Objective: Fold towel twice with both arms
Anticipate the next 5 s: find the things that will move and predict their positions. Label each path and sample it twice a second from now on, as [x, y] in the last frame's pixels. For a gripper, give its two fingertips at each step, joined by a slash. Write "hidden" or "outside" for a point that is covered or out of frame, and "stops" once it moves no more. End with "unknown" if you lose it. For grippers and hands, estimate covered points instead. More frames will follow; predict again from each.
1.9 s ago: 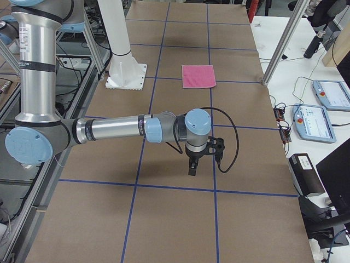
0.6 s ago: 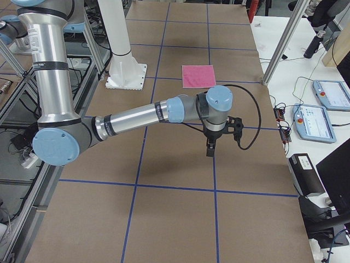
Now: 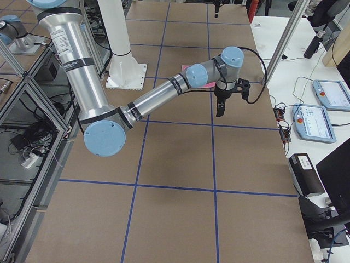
robot's left gripper: [216, 13]/[215, 17] [204, 34]/[204, 37] [194, 46]/[197, 49] [184, 57]/[187, 61] [180, 62]/[183, 66] [181, 64]/[184, 68] [181, 65]/[184, 69] [182, 65]/[184, 69] [182, 66]/[184, 69] stops
robot's right gripper: [219, 101]/[218, 116] [212, 92]/[212, 106] [205, 86]/[205, 100] [201, 83]/[201, 97] stops

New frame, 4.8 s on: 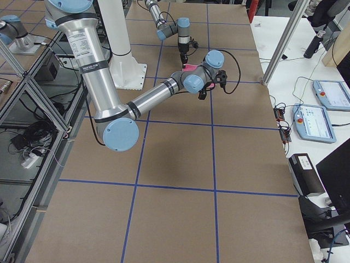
robot's left gripper: [183, 68]/[183, 68] [184, 68]/[184, 68] [184, 68]/[184, 68] [185, 67]/[185, 67] [191, 65]/[191, 65] [194, 64]/[194, 64] stops
robot's right gripper: [199, 83]/[200, 97] [200, 82]/[200, 96] [199, 77]/[197, 90] [195, 75]/[192, 87] [193, 73]/[190, 85] [192, 73]/[189, 85] [189, 75]/[185, 86] [186, 75]/[183, 86] [186, 74]/[183, 85] [186, 76]/[183, 84] [185, 77]/[183, 85]

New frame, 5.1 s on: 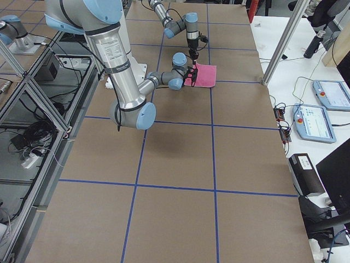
pink and grey towel: [201, 76] [202, 75] [203, 75] [205, 75] [207, 75] [208, 75] [208, 75] stops
robot's left gripper: [194, 64]/[194, 64] [194, 64]/[194, 64] [195, 63]/[195, 63] [199, 63]/[199, 63] [203, 62]/[203, 62] [204, 62]/[204, 62] [205, 62]/[205, 62] [206, 62]/[206, 62] [208, 64]/[208, 64] stops
robot's right gripper: [185, 77]/[183, 84] [184, 78]/[184, 78] [186, 78]/[186, 78] [193, 77]/[193, 77] [200, 76]/[200, 76] [206, 77]/[206, 77] [208, 77]/[208, 78] [209, 77]/[209, 78] [211, 78]/[211, 78] stops

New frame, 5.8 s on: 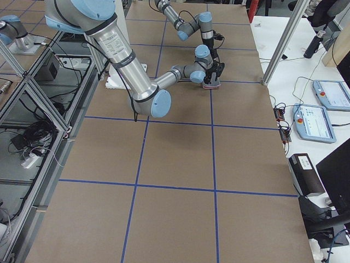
pink and grey towel: [211, 77] [211, 77] [211, 77] [211, 77] [211, 77] [210, 76] [207, 73] [200, 72] [193, 70] [186, 68] [185, 68]
robot's left gripper: [207, 60]/[213, 63] [210, 57]/[217, 60] [211, 57]/[218, 59] [211, 57]/[218, 59] [212, 56]/[219, 58] [212, 55]/[219, 58] [213, 54]/[220, 56] stops
robot's right gripper: [215, 71]/[210, 82] [213, 73]/[207, 83] [211, 76]/[205, 86] [210, 78]/[205, 87] [207, 83]/[205, 86] [204, 82]/[204, 82] [199, 74]/[199, 74] [184, 66]/[184, 66] [175, 59]/[175, 59] [176, 54]/[175, 56] [180, 46]/[177, 55]

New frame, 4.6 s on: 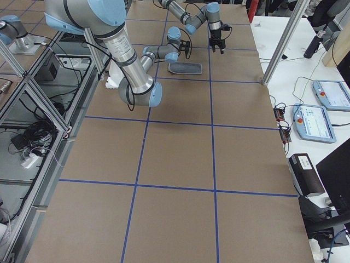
robot's left gripper: [214, 52]/[221, 54] [213, 51]/[220, 53] [206, 47]/[212, 49] [196, 46]/[203, 47] [177, 50]/[184, 53] [169, 56]/[175, 60] [168, 59]/[173, 62] [167, 61]/[172, 64] [168, 62]/[171, 65] stops
robot's right gripper: [176, 53]/[175, 56] [181, 45]/[178, 55] [195, 50]/[191, 61] [203, 67]/[202, 79] [207, 72]/[206, 84] stops

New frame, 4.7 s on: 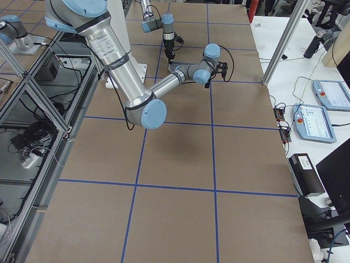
pink and grey towel: [185, 68] [185, 67] [187, 67] [191, 67] [193, 67] stops
robot's left gripper: [169, 63]/[170, 64] [171, 61]/[171, 61] [182, 59]/[182, 59] [197, 60]/[197, 61] [200, 62]/[201, 62] [201, 64]/[202, 64] [201, 62]/[208, 64] [205, 59]/[213, 60] [205, 60]/[214, 61] [205, 62]/[213, 63] [201, 64]/[210, 66]

